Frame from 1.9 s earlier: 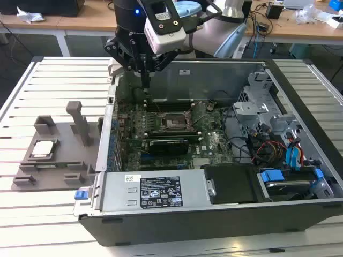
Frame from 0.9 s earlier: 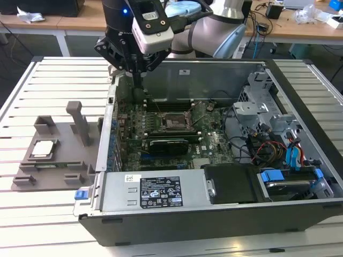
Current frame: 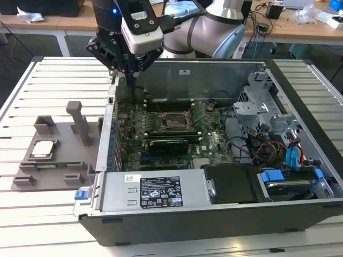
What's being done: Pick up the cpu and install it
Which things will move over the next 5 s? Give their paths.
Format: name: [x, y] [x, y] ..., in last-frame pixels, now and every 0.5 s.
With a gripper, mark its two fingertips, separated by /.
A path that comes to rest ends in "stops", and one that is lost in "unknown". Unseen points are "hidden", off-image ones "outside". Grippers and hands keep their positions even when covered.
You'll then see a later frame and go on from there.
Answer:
gripper: [133, 88]/[133, 88] [130, 88]/[130, 88] [127, 88]/[127, 88] [126, 88]/[126, 88] [125, 88]/[125, 88] [124, 88]/[124, 88] [122, 88]/[122, 88] [121, 88]/[121, 88] [120, 88]/[119, 88] [118, 88]/[118, 88] [117, 88]/[116, 88]

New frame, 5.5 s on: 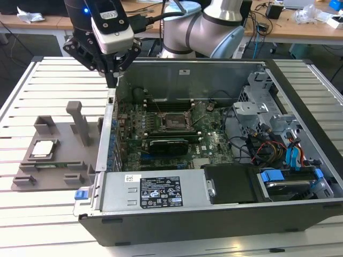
gripper: [115, 88]/[115, 88] [114, 88]/[114, 88] [112, 88]/[111, 88] [110, 88]/[109, 88] [108, 88]/[108, 88] [106, 88]/[106, 88] [103, 88]/[103, 88] [101, 88]/[100, 88] [97, 88]/[97, 88] [95, 89]/[94, 88] [92, 89]/[92, 89]

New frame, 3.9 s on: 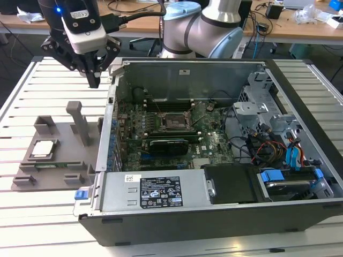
gripper: [98, 88]/[97, 88] [95, 88]/[95, 88] [93, 89]/[92, 88] [90, 89]/[90, 89] [88, 89]/[87, 89] [85, 89]/[85, 89] [82, 89]/[82, 89] [79, 89]/[79, 89] [76, 89]/[75, 89] [72, 89]/[72, 89] [70, 89]/[70, 89]

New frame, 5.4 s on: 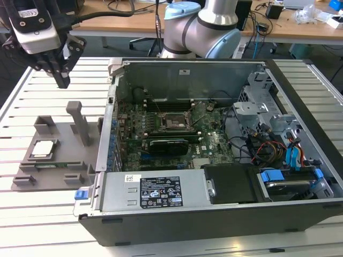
gripper: [68, 89]/[68, 89] [66, 89]/[66, 89] [63, 89]/[63, 89] [60, 89]/[59, 89] [55, 89]/[55, 89] [49, 89]/[48, 89] [43, 89]/[43, 89] [41, 89]/[40, 89] [37, 89]/[36, 89] [31, 89]/[31, 89] [27, 89]/[26, 89]

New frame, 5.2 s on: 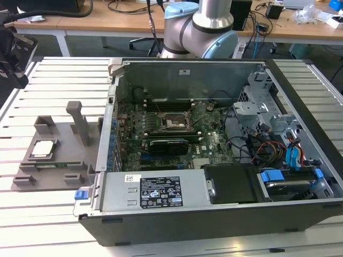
gripper: [26, 89]/[26, 89] [22, 89]/[21, 89] [17, 89]/[17, 89] [13, 89]/[13, 89] [7, 89]/[7, 89] [3, 89]/[2, 89] [1, 89]/[1, 89] [1, 89]/[1, 89] [1, 89]/[1, 89] [6, 90]/outside [16, 88]/outside

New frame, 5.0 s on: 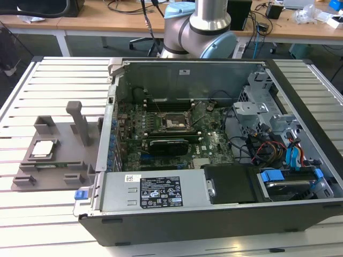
gripper: [16, 88]/outside [16, 89]/outside [14, 92]/outside [14, 92]/outside [15, 93]/outside [16, 95]/outside [17, 95]/outside [17, 96]/outside [18, 97]/outside stops

